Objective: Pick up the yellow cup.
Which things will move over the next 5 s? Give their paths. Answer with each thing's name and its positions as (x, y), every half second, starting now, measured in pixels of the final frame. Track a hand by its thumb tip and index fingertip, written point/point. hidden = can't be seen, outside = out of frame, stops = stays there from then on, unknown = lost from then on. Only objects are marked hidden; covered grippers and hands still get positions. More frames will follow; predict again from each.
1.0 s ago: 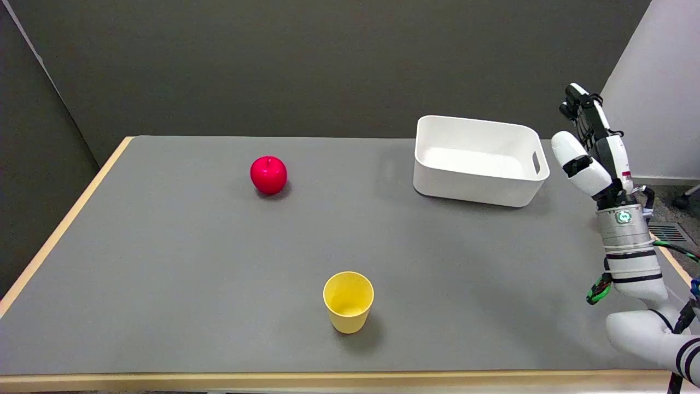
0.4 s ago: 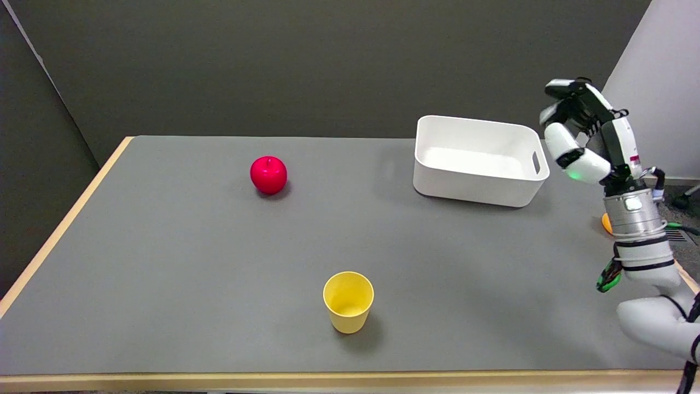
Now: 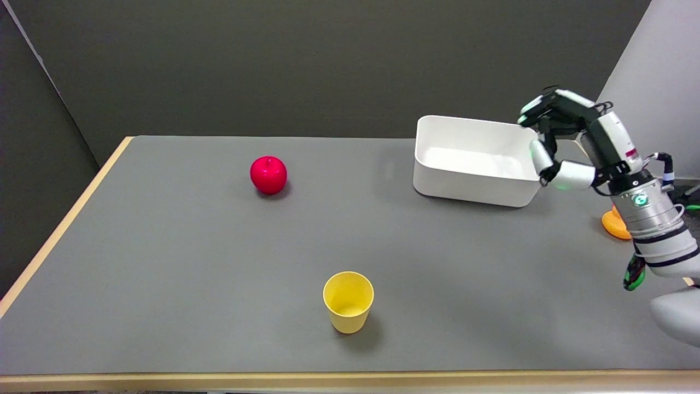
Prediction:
five-fingered robot hand: (535, 143)/(521, 120) (502, 195)/(465, 175) (474, 253)/(421, 231) (477, 266)/(411, 257) (456, 269)/(384, 264) (437, 275)/(367, 272) (417, 281)/(349, 281) (410, 282)/(343, 282) (412, 280)/(345, 279) (414, 277)/(346, 275) (420, 277)/(353, 273)

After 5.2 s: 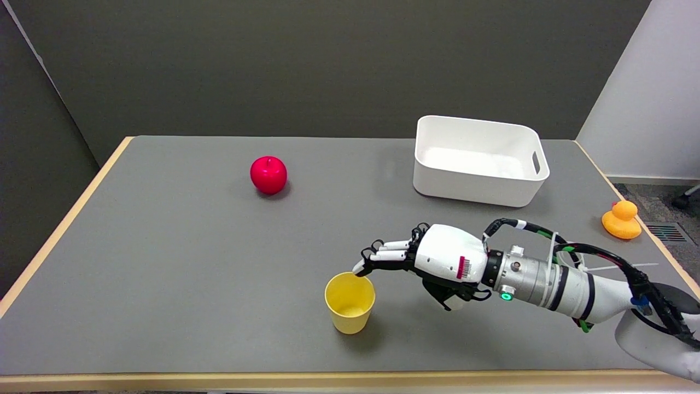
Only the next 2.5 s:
yellow cup: (350, 302) (350, 302) (350, 302) (355, 288) (362, 270) (369, 253)
five-fingered robot hand: (423, 277)/(355, 273) (423, 280)/(358, 274) (420, 287)/(358, 283) (422, 279)/(363, 271) (427, 267)/(370, 255) (431, 255)/(376, 239)

